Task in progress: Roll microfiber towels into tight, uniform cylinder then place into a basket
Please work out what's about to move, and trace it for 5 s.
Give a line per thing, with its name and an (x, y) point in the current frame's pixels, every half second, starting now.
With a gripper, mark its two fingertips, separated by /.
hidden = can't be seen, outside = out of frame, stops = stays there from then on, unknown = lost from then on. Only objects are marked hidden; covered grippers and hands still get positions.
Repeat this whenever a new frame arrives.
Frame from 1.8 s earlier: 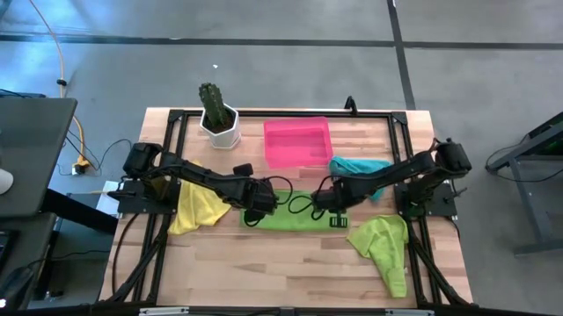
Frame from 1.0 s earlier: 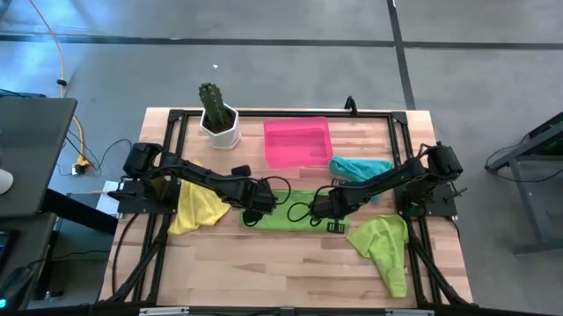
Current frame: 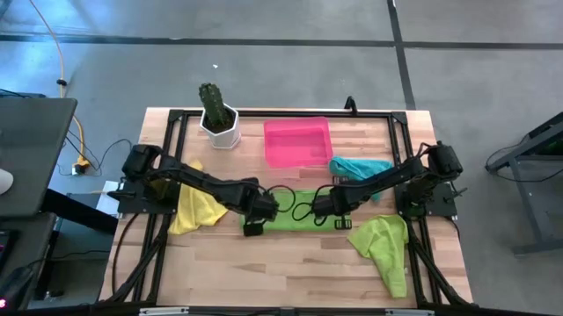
folded green microfiber towel: (295, 211) (295, 211) (295, 211) (294, 211) (294, 212) (294, 213) (293, 213) (292, 214) (293, 218) (296, 223) (296, 225)
robot's left gripper: (258, 205)/(258, 211) (258, 210)/(259, 216) (254, 212)/(256, 218) (251, 216)/(253, 222) (256, 216)/(258, 222) (259, 199)/(261, 204) (246, 196)/(248, 201) (243, 202)/(245, 207) (243, 221)/(246, 226) (250, 229)/(253, 235) (259, 223)/(261, 229)
robot's right gripper: (338, 204)/(338, 200) (343, 203)/(343, 200) (332, 206)/(333, 202) (338, 212)/(338, 208) (337, 211)/(337, 208) (337, 208)/(338, 204) (338, 208)/(339, 204) (340, 207)/(341, 203) (334, 189)/(335, 185) (330, 215)/(331, 211) (331, 212)/(333, 208)

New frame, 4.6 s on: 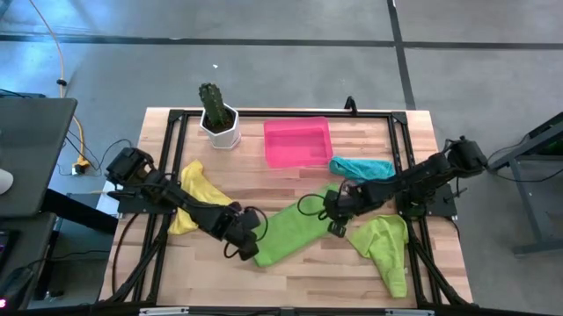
robot's left gripper: (253, 229)/(255, 234) (260, 224)/(261, 230) (257, 233)/(259, 239) (261, 246)/(263, 251) (275, 238)/(275, 245) (277, 237)/(278, 243) (276, 243)/(278, 249) (281, 243)/(282, 249) (283, 236)/(283, 242) (280, 242)/(281, 248) (283, 250)/(284, 256)
robot's right gripper: (330, 217)/(332, 213) (334, 211)/(336, 208) (334, 204)/(336, 201) (324, 184)/(326, 181) (318, 204)/(319, 201) (322, 206)/(324, 202) (312, 195)/(314, 192) (303, 200)/(304, 196) (309, 228)/(310, 224) (309, 224)/(310, 220) (307, 207)/(308, 203)

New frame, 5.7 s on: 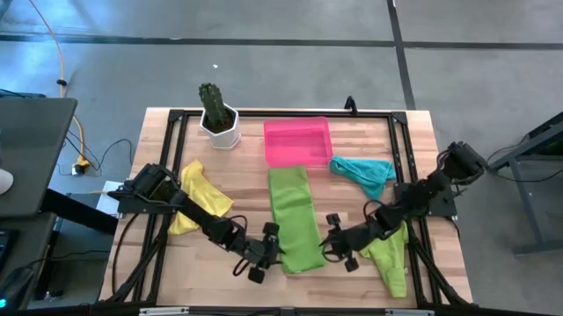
robot's left gripper: (286, 256)/(283, 263) (288, 263)/(282, 273) (288, 258)/(282, 268) (288, 259)/(282, 269) (291, 258)/(285, 268) (291, 259)/(285, 269) (290, 259)/(285, 268) (283, 270)/(282, 272) (285, 274)/(285, 275) (283, 278)/(282, 281) (284, 274)/(281, 282)
robot's right gripper: (321, 254)/(319, 247) (327, 261)/(322, 251) (329, 259)/(323, 250) (326, 256)/(320, 247) (325, 256)/(320, 247) (324, 258)/(319, 249) (322, 265)/(316, 257) (319, 261)/(319, 261) (321, 265)/(321, 265) (324, 269)/(320, 262) (325, 276)/(320, 268)

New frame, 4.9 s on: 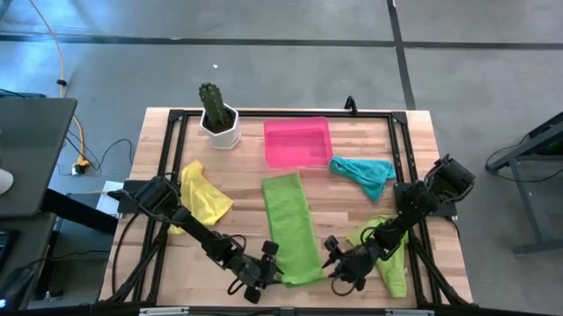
folded green microfiber towel: (292, 229) (292, 229) (292, 229) (292, 230) (292, 231) (290, 227) (288, 224) (288, 220) (289, 216) stops
robot's left gripper: (284, 275)/(281, 282) (284, 274)/(281, 282) (283, 276)/(280, 283) (281, 278)/(279, 284) (282, 282)/(281, 283) (283, 282)/(281, 287) (284, 288)/(283, 292) (287, 286)/(285, 291) (296, 279)/(294, 283) (303, 255)/(303, 260) (300, 255)/(300, 260)
robot's right gripper: (327, 276)/(321, 268) (323, 279)/(318, 272) (318, 283)/(312, 276) (317, 280)/(314, 274) (316, 276)/(316, 276) (316, 268)/(316, 268) (308, 260)/(308, 260) (313, 247)/(313, 247) (318, 242)/(318, 242) stops

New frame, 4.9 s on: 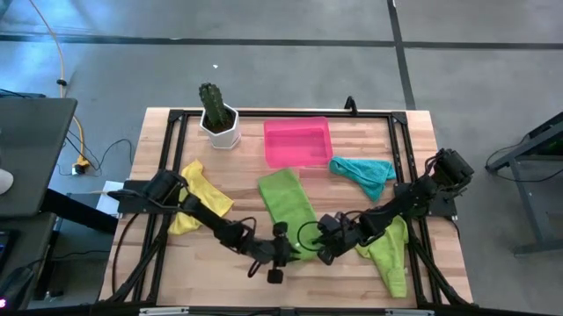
robot's left gripper: (300, 255)/(300, 259) (298, 256)/(298, 261) (297, 257)/(297, 262) (297, 257)/(297, 262) (297, 258)/(297, 262) (297, 258)/(297, 262) (297, 259)/(296, 263) (296, 261)/(296, 266) (302, 263)/(301, 272) (295, 259)/(293, 268) (287, 262)/(286, 271)
robot's right gripper: (316, 241)/(316, 241) (316, 241)/(317, 241) (326, 248)/(325, 241) (318, 252)/(316, 246) (324, 255)/(321, 248) (320, 257)/(317, 247) (322, 250)/(318, 240) (324, 249)/(322, 240) (324, 248)/(324, 247) (318, 254)/(318, 254) (318, 254)/(318, 254)

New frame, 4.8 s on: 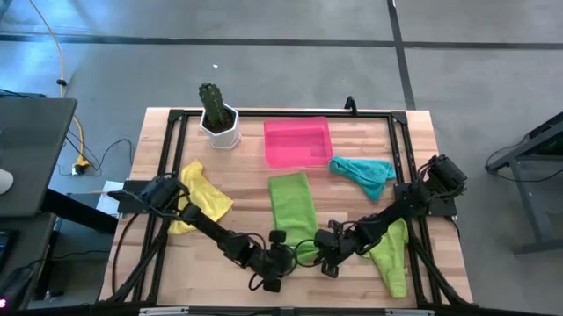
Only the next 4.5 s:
folded green microfiber towel: (294, 221) (294, 221) (295, 223) (293, 223) (291, 224) (287, 222) (283, 216) (282, 213) (282, 220) (282, 219)
robot's left gripper: (290, 262)/(289, 271) (286, 259)/(285, 268) (284, 271)/(284, 271) (284, 275)/(284, 275) (280, 262)/(280, 262) (282, 268)/(283, 269) (279, 258)/(280, 259) (278, 250)/(279, 250) (285, 269)/(285, 269) (285, 262)/(285, 262)
robot's right gripper: (318, 254)/(318, 254) (317, 255)/(317, 254) (318, 261)/(318, 260) (317, 263)/(317, 263) (312, 254)/(312, 254) (313, 256)/(313, 255) (308, 244)/(308, 244) (307, 237)/(307, 236) (312, 251)/(312, 250) (312, 243)/(313, 242)

